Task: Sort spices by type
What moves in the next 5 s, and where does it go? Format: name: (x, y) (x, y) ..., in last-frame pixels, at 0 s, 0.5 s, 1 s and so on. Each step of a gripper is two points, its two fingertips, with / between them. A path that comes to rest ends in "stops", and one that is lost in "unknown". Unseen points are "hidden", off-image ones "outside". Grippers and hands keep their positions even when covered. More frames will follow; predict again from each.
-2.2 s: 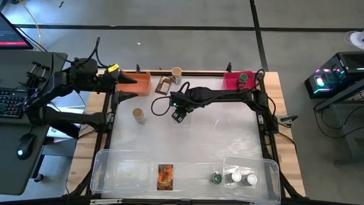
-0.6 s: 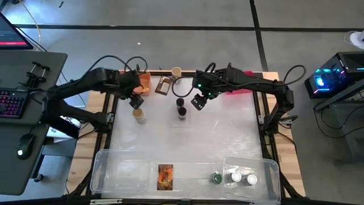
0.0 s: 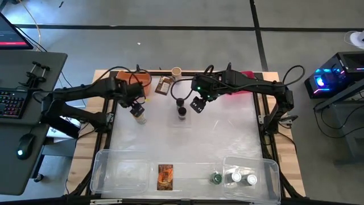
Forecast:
spice jar with tan lid: (139, 116) (139, 116) (139, 116) (139, 116) (139, 116) (139, 116) (139, 116) (139, 116) (139, 116) hidden (152, 105)
robot's left gripper: (130, 102)/(137, 109) (136, 103)/(142, 111) (134, 100)/(142, 109) (135, 104)/(142, 114) (135, 109)/(141, 118) (135, 108)/(138, 118) (139, 102)/(133, 112) (141, 106)/(133, 114) (142, 110)/(134, 118) (141, 113)/(135, 120) (151, 100)/(150, 109)
robot's right gripper: (196, 102)/(202, 95) (194, 102)/(201, 95) (194, 102)/(200, 95) (193, 101)/(199, 95) (193, 101)/(199, 94) (192, 100)/(199, 94) (192, 99)/(199, 93) (191, 98)/(197, 91) (191, 98)/(197, 91) (190, 97)/(197, 91) (185, 95)/(191, 88)

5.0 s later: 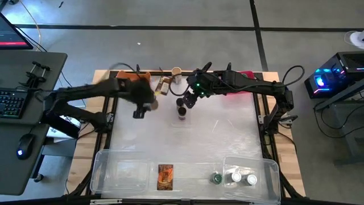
spice jar with tan lid: (152, 105) (155, 106) (160, 107) (164, 107) (165, 106) (167, 106) (168, 105) (169, 103) (166, 109) (157, 125) (148, 134)
robot's left gripper: (151, 100)/(150, 109) (148, 95)/(148, 104) (164, 102)/(163, 112) (165, 101)/(164, 111) (167, 100)/(166, 110) (171, 100)/(170, 110) (171, 100)/(169, 110) (169, 95)/(168, 107) (151, 92)/(152, 104) (127, 86)/(129, 96) (120, 88)/(121, 100)
robot's right gripper: (185, 95)/(191, 88) (166, 115)/(166, 104) (170, 117)/(173, 106) (169, 115)/(174, 102) (167, 114)/(171, 100) (168, 112)/(172, 99) (169, 111)/(172, 99) (169, 108)/(172, 96) (173, 106)/(176, 95) (154, 140)/(154, 127) (143, 149)/(145, 137)

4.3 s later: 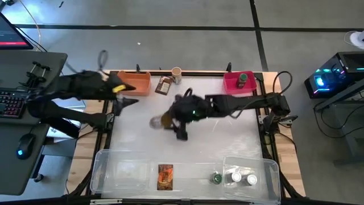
spice jar with tan lid: (161, 121) (152, 130) (143, 139) (134, 148) (137, 157) (139, 162) (138, 161) stops
robot's left gripper: (136, 89)/(138, 100) (120, 84)/(122, 95) (122, 89)/(122, 100) (128, 91)/(129, 102) (131, 92)/(132, 103) (130, 94)/(132, 104) (131, 102)/(131, 111) (129, 132)/(126, 143) (128, 138)/(126, 151) (138, 145)/(135, 159) (140, 150)/(138, 164)
robot's right gripper: (164, 126)/(164, 114) (145, 147)/(146, 135) (142, 152)/(143, 139) (139, 154)/(138, 141) (146, 166)/(144, 153) (142, 168)/(140, 155) (141, 166)/(140, 154) (142, 165)/(141, 153) stops

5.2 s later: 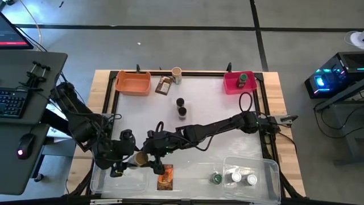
spice jar with tan lid: (138, 159) (137, 157) (136, 155) (136, 154) (136, 153) (135, 150) (131, 142) (133, 144) (137, 148) (142, 145) (158, 138)
robot's left gripper: (140, 152)/(138, 165) (140, 152)/(137, 166) (140, 147)/(138, 161) (142, 146)/(140, 160) (141, 143)/(140, 161) (137, 143)/(137, 161) (130, 131)/(130, 144) (128, 128)/(126, 143) (127, 123)/(126, 140) (130, 125)/(129, 142) (135, 127)/(135, 145)
robot's right gripper: (140, 164)/(139, 152) (139, 163)/(137, 150) (138, 161)/(137, 148) (140, 159)/(138, 146) (139, 157)/(138, 145) (137, 156)/(136, 143) (133, 148)/(132, 135) (138, 147)/(137, 133) (142, 159)/(140, 146) (145, 151)/(144, 137) (157, 138)/(158, 126)

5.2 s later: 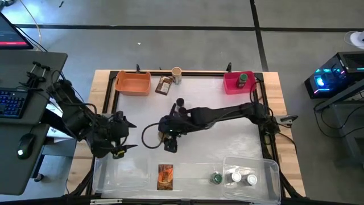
spice jar with tan lid: (166, 136) (171, 139) (172, 142) (172, 142) (172, 142) (172, 142) (172, 142) (172, 142) hidden hidden hidden
robot's left gripper: (136, 127)/(137, 145) (137, 126)/(138, 143) (137, 125)/(139, 143) (156, 122)/(159, 138) (167, 130)/(173, 142) (169, 133)/(176, 145) (170, 133)/(176, 145) (172, 127)/(176, 140) (171, 131)/(177, 144) (171, 134)/(176, 147) (170, 136)/(173, 145)
robot's right gripper: (163, 140)/(165, 129) (169, 143)/(174, 134) (166, 145)/(172, 133) (165, 121)/(173, 108) (181, 110)/(191, 99) stops

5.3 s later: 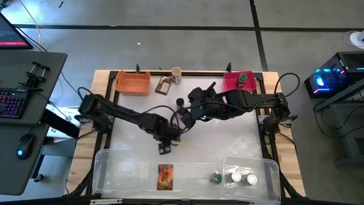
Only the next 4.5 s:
spice jar with tan lid: (173, 140) (138, 130) (119, 164) (127, 169) (133, 168) hidden hidden hidden (114, 182) (114, 182)
robot's left gripper: (164, 134)/(166, 143) (134, 124)/(137, 134) (120, 155)/(116, 167) (129, 162)/(124, 172) (134, 159)/(130, 169) (130, 161)/(122, 169) (128, 169)/(118, 169) (122, 174)/(112, 175) (125, 169)/(115, 170) (126, 172)/(116, 173)

